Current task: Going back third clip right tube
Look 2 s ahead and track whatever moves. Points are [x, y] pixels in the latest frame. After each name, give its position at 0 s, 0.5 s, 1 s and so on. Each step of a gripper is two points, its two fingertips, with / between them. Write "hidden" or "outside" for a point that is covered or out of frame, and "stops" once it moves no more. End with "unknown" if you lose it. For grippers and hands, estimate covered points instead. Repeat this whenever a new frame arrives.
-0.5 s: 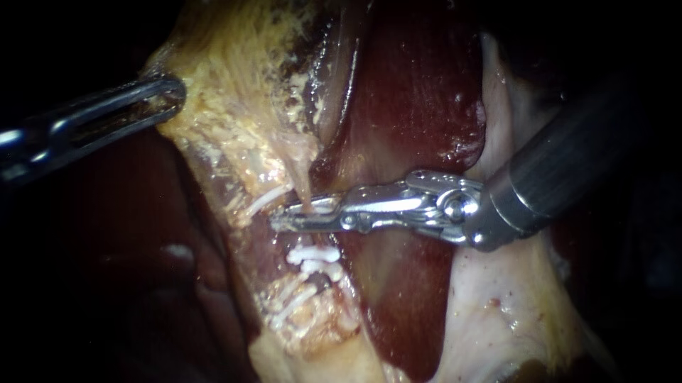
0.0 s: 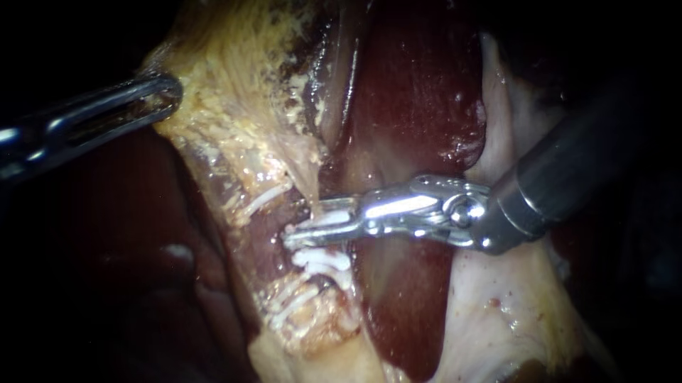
white surgical clip: [317, 224] [308, 218] [307, 218] [322, 216] [331, 215]
yellowish gallbladder tissue: [254, 94] [254, 94] [254, 94] [279, 94] [294, 94]
left gripper: [178, 83]/[178, 98] [177, 84]/[177, 99] [176, 85]/[176, 100] [223, 89]/[224, 103] [252, 91]/[253, 105]
right gripper: [293, 214]/[286, 242] [323, 206]/[310, 256] [386, 194]/[389, 254] [396, 180]/[403, 249] [403, 171]/[411, 246]

